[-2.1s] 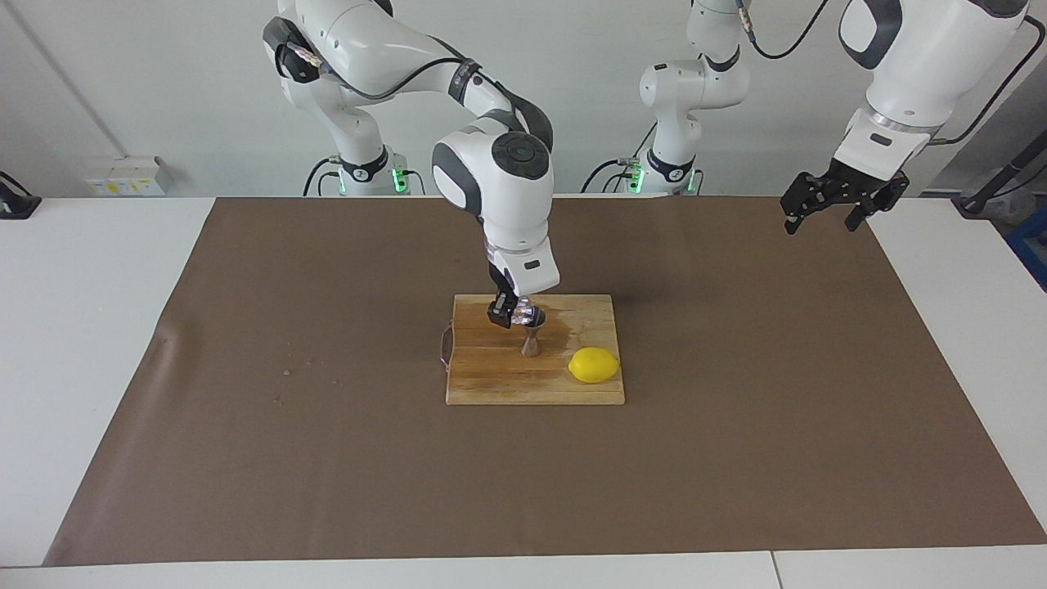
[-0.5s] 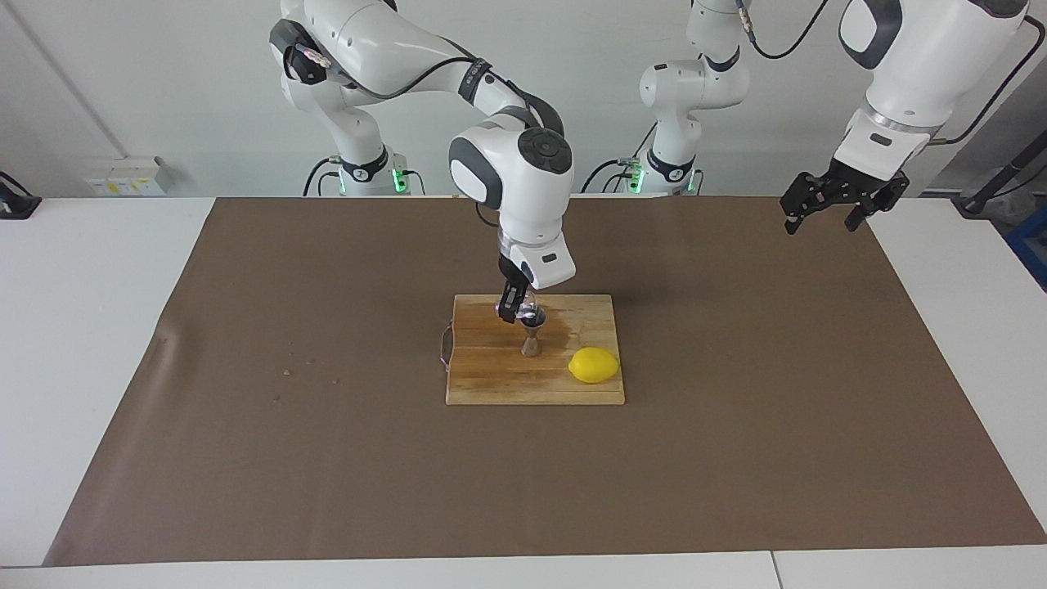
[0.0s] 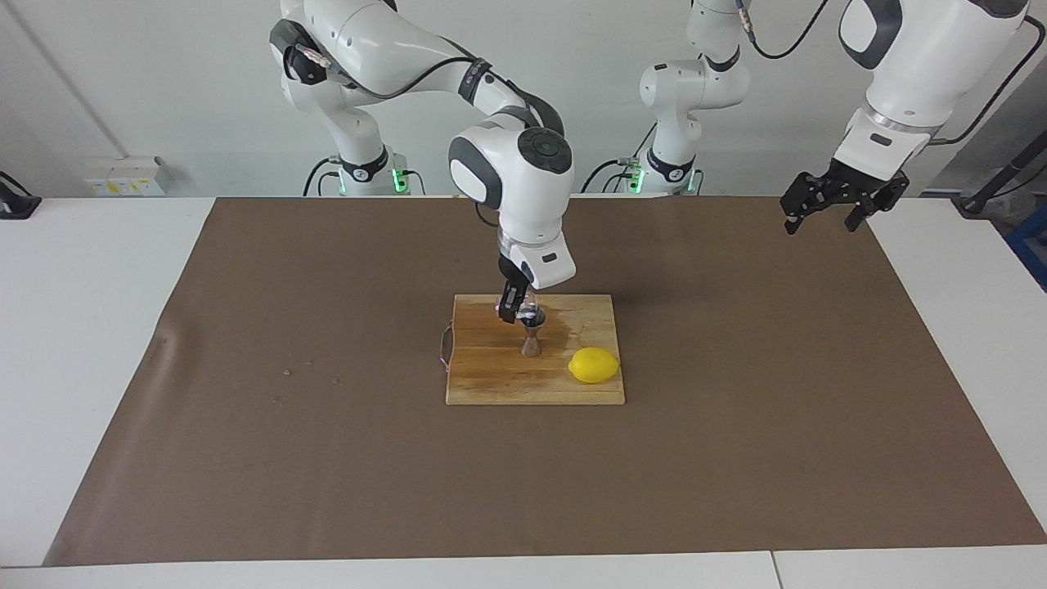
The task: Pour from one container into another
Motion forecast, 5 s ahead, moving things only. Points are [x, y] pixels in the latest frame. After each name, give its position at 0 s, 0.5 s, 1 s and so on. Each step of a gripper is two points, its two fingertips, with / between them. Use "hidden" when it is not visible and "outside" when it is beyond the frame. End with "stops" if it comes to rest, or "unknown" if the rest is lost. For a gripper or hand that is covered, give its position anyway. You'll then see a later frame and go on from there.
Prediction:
small clear glass: [527, 306] [529, 296] [481, 299] [376, 337] [302, 355] [296, 351] [289, 345] [286, 339] [285, 340] [286, 346] [288, 351]
robot's right gripper: [510, 321]/[517, 301] [521, 318]/[529, 298] [472, 319]/[483, 296] [367, 364]/[383, 339] [296, 376]/[311, 352] [300, 373]/[309, 351] [297, 362]/[303, 341] [294, 357]/[299, 337] [292, 358]/[297, 338] [292, 360]/[298, 337] [284, 364]/[300, 323]

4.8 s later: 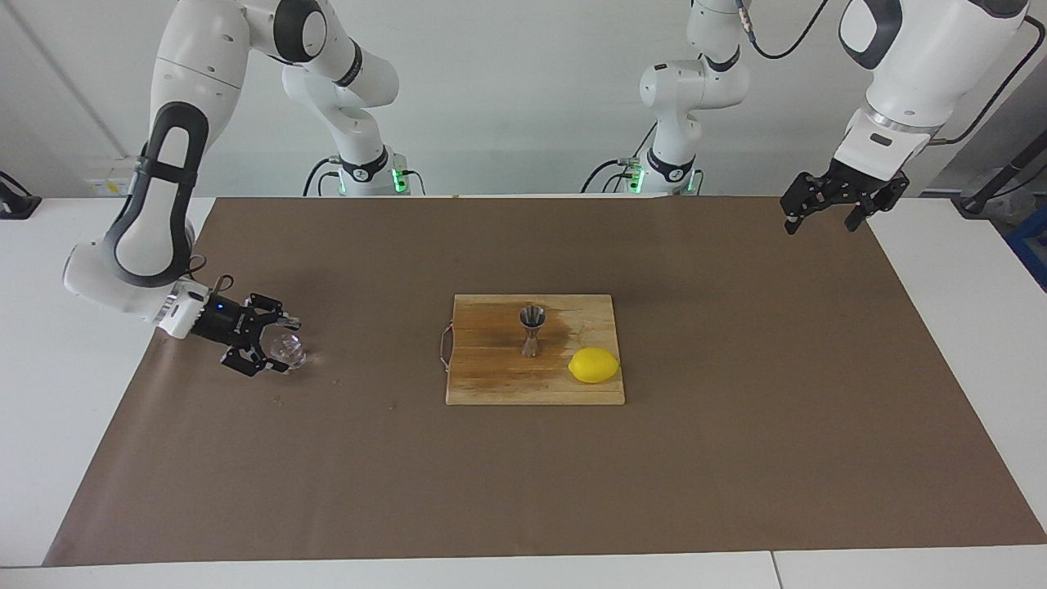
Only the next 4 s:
robot's right gripper: [288, 367]/[299, 330] [272, 350]/[297, 303] [243, 349]/[287, 309] [226, 333]/[283, 325] [179, 233]/[235, 238] [173, 199]/[232, 204] [200, 205]/[261, 209] [205, 203]/[264, 209] [193, 208]/[250, 215]

